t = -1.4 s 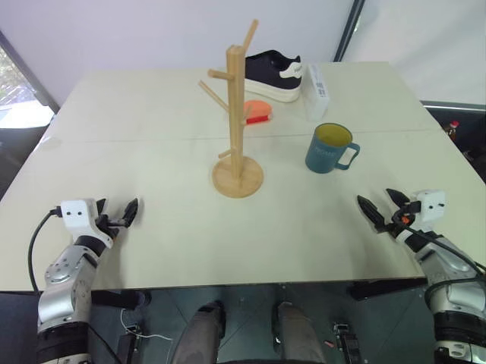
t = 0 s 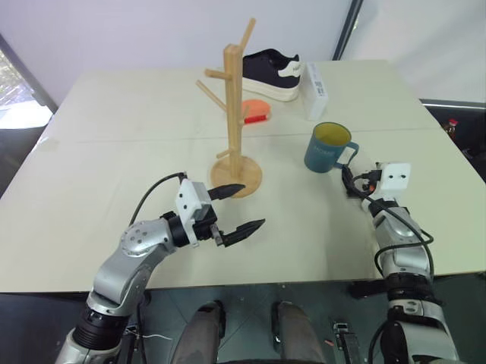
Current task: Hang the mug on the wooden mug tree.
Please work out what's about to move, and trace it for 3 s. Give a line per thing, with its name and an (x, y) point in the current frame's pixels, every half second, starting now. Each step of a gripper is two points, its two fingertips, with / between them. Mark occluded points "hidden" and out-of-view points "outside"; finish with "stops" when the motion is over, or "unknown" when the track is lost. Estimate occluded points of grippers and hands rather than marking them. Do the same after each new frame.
teal mug with yellow interior: (330, 148) (329, 147) (321, 158) (289, 153) (266, 149) (259, 142) (251, 146)
left gripper: (245, 186)/(265, 219) (245, 185)/(265, 219) (233, 180)/(255, 210) (198, 165)/(223, 190) (176, 154)/(201, 177) (177, 150)/(203, 173) (179, 146)/(205, 171)
right gripper: (344, 165)/(377, 162) (340, 160)/(359, 157) (339, 156)/(346, 154) (305, 137)/(308, 132) (278, 124)/(280, 118) (268, 119)/(271, 111) (256, 126)/(260, 110)

